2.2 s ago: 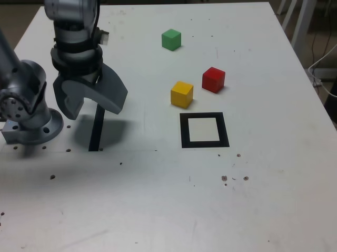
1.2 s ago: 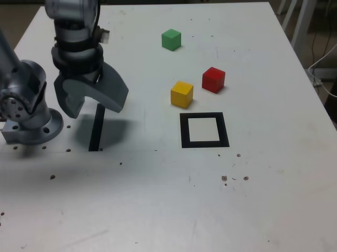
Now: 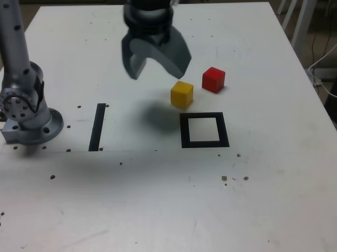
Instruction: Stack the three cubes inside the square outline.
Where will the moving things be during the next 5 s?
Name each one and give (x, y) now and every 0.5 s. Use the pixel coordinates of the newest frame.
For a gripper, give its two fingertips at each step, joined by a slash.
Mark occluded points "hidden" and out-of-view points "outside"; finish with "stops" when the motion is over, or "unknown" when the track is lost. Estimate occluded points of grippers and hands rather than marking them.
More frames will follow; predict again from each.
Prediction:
red cube: (213, 80) (213, 80) (213, 80) (213, 80) (213, 80) (211, 79) (211, 76) (209, 83) (202, 98) (202, 108) (203, 116)
gripper: (183, 87)/(141, 73) (210, 80)/(171, 63) (224, 76)/(190, 58) (227, 90)/(196, 71) (211, 91)/(197, 82) (209, 91)/(199, 85) (211, 89)/(201, 82) (217, 92)/(204, 86) (206, 113)/(192, 108) (205, 123)/(191, 118) (206, 135)/(192, 130)

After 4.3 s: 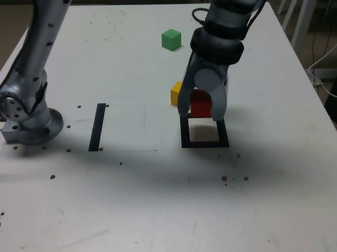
red cube: (201, 103) (202, 112) (203, 121) (204, 124) stops
yellow cube: (182, 94) (182, 94) (182, 94) (182, 94) (182, 94) (182, 94) (182, 94) (182, 94) (181, 94) (186, 93) (192, 92)
gripper: (205, 118)/(191, 113) (207, 130)/(193, 126) (208, 137)/(192, 133) (231, 143)/(189, 130) (225, 119)/(181, 108) (197, 101)/(156, 87) (193, 102)/(158, 83) (193, 108)/(165, 92) (181, 103)/(170, 96) (181, 103)/(170, 97) (192, 88)/(180, 82)

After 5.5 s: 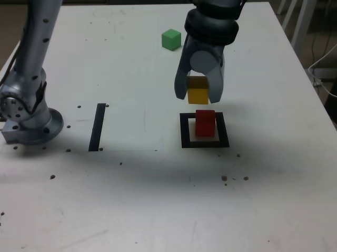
yellow cube: (198, 90) (204, 100) (207, 108) stops
gripper: (204, 101)/(189, 97) (211, 113)/(197, 109) (211, 118)/(197, 114) (222, 124)/(193, 115) (234, 123)/(190, 109) (211, 95)/(167, 83) (185, 65)/(145, 53) (183, 42)/(148, 37) (184, 41)/(153, 40) (186, 39)/(158, 40) (174, 49)/(162, 50)

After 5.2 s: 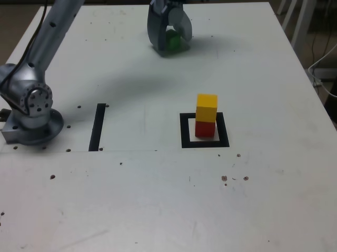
green cube: (171, 40) (170, 40) (173, 34) (188, 39) (195, 59) (197, 75) (202, 84) (206, 89) stops
gripper: (171, 49)/(162, 49) (171, 50)/(162, 50) (177, 42)/(167, 41) (195, 51)/(182, 49) (200, 71)/(186, 69) (203, 92)/(188, 89) (210, 100)/(195, 96) (211, 104)/(196, 100) (239, 110)/(194, 97) (235, 99)/(187, 86) (179, 81)/(132, 69)

